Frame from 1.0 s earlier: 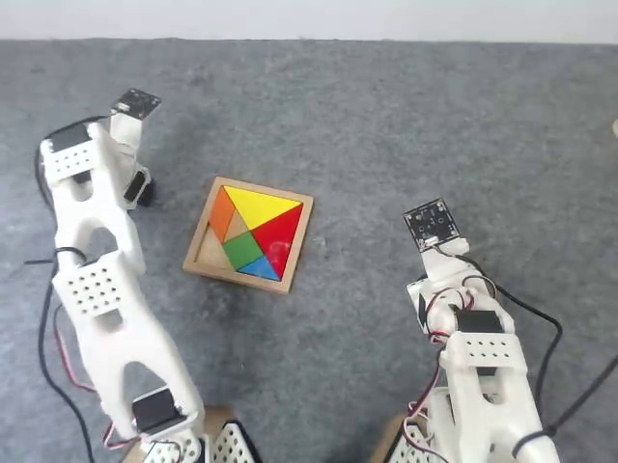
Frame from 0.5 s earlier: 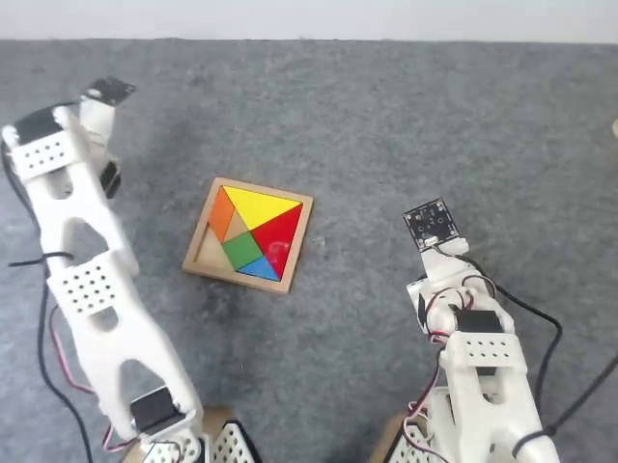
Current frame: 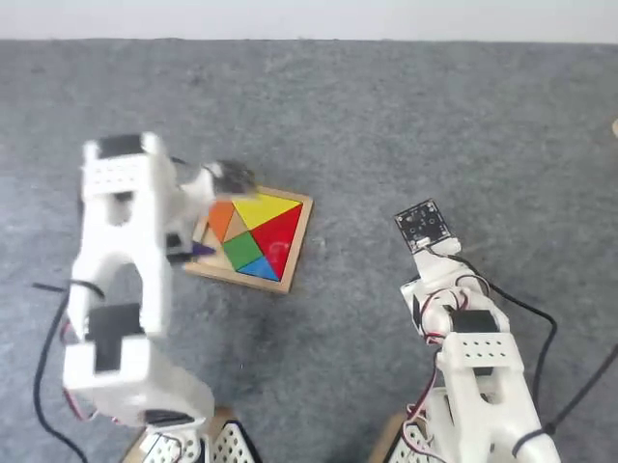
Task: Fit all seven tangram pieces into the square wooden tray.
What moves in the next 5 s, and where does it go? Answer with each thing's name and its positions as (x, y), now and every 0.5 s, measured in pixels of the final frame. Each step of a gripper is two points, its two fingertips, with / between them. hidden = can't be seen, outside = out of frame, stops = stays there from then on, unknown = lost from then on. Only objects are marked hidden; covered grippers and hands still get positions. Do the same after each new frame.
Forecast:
purple triangle tangram piece: (193, 251) (192, 258) (218, 244) (228, 243) (232, 243) (228, 245) (220, 249) (213, 254) (213, 254) hidden hidden
left gripper: (189, 258)/(187, 245) (201, 263)/(191, 254) (225, 242)/(212, 239) (236, 237)/(213, 236) (235, 199)/(205, 199) (234, 185)/(204, 183) (238, 201)/(210, 198) (242, 218)/(216, 212) (222, 207)/(201, 201) (231, 236)/(211, 227) (229, 235)/(208, 229)
right gripper: (420, 252)/(428, 250) (420, 252)/(428, 250) (420, 252)/(428, 250) (420, 252)/(428, 250) (420, 252)/(428, 250) (420, 252)/(428, 250) (420, 252)/(428, 250) (420, 252)/(428, 250) (455, 247)/(463, 246) (450, 269)/(458, 267) (449, 273)/(457, 271)

